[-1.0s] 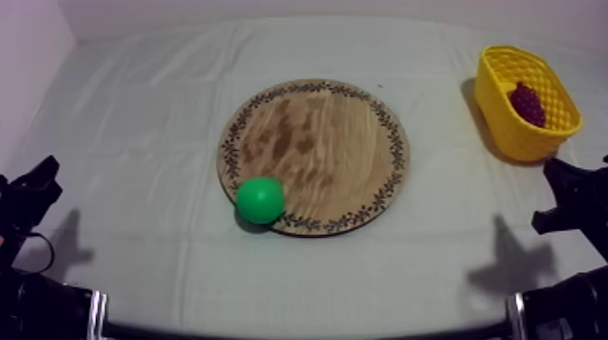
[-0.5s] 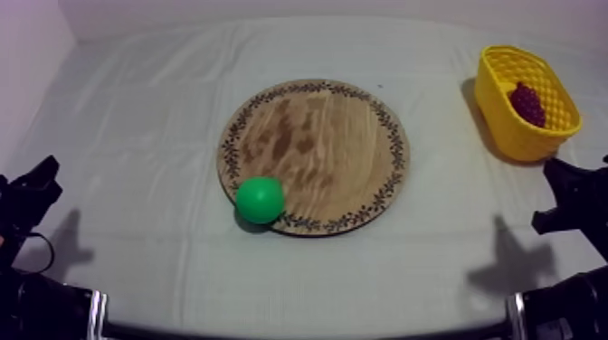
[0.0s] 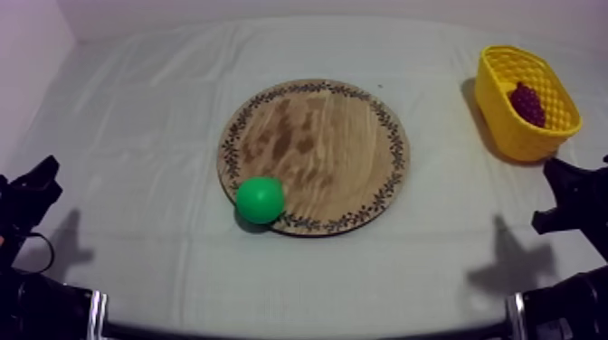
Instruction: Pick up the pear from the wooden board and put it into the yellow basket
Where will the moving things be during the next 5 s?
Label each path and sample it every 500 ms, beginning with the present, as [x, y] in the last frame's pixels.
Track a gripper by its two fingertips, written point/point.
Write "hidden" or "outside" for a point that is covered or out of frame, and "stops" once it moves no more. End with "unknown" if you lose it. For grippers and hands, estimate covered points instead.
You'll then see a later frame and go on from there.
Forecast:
robot's right gripper: [552, 167]/[553, 167] [552, 166]/[553, 166] [562, 105]/[563, 105] outside outside [263, 100]/[263, 100] [263, 154]/[263, 153] [220, 161]/[296, 132] [231, 171]/[308, 141] [238, 192]/[307, 164] [233, 202]/[298, 176]

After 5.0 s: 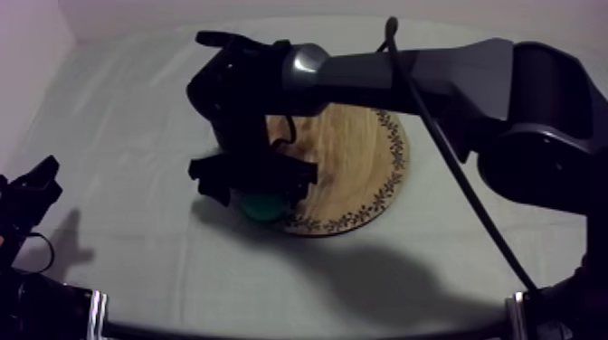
green ball-shaped pear: [263, 198] [256, 196] [283, 134] [409, 0] [505, 6] [539, 53] [534, 92] [523, 110] [517, 122] stops
robot's right gripper: [233, 202]/[298, 176] [240, 194]/[285, 175] [265, 137]/[312, 117] outside outside [526, 63]/[561, 60] [510, 78]/[553, 78] [521, 59]/[570, 62] [540, 98]/[588, 97] [534, 166]/[576, 154] [553, 167]/[561, 165]

